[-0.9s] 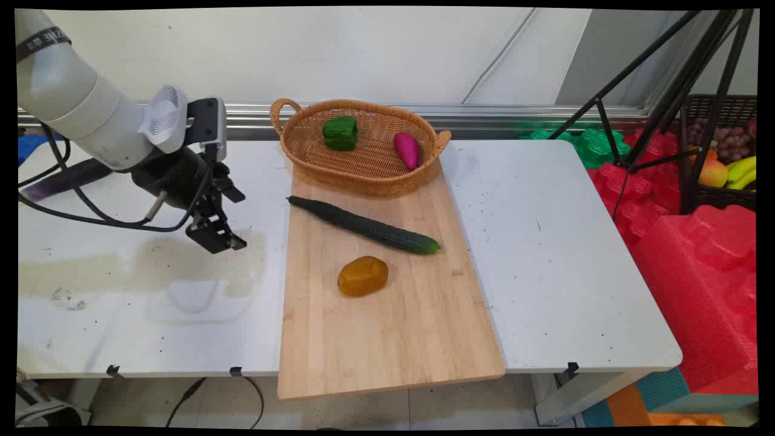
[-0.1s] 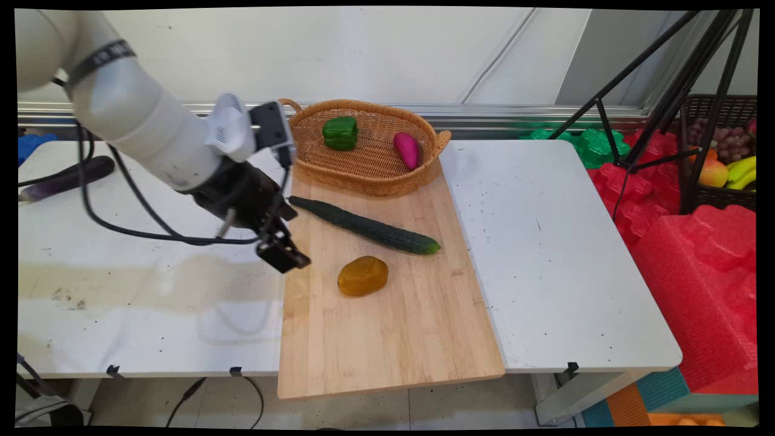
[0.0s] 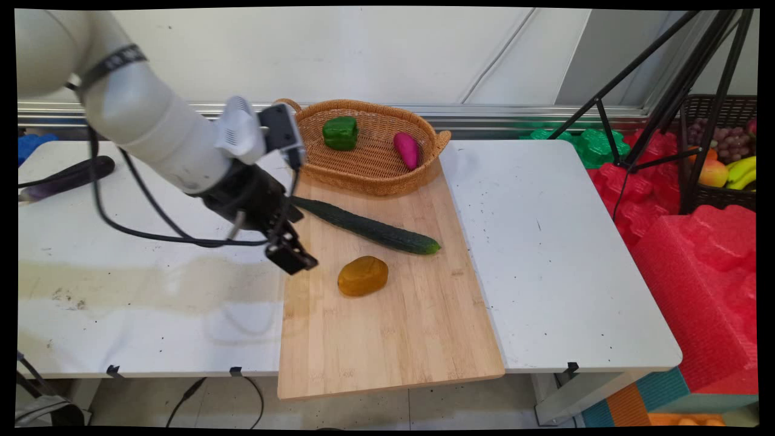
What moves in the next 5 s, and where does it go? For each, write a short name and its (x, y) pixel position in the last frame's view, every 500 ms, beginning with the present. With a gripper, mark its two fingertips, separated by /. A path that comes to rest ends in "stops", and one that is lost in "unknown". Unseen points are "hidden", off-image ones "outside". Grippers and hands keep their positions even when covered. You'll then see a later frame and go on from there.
yellow-brown potato: (362, 276) (362, 276) (362, 276) (362, 276) (364, 252) (366, 227) (373, 171) (381, 107) (384, 121) (386, 141) (389, 161)
robot gripper: (315, 264)/(302, 218) (357, 271)/(344, 229) (369, 285)/(357, 246) (372, 291)/(360, 256) (373, 265)/(362, 236) (374, 237)/(364, 214) (382, 179)/(372, 160) (392, 115)/(381, 97) (394, 128)/(384, 111) (396, 147)/(386, 130) (398, 166)/(389, 149)

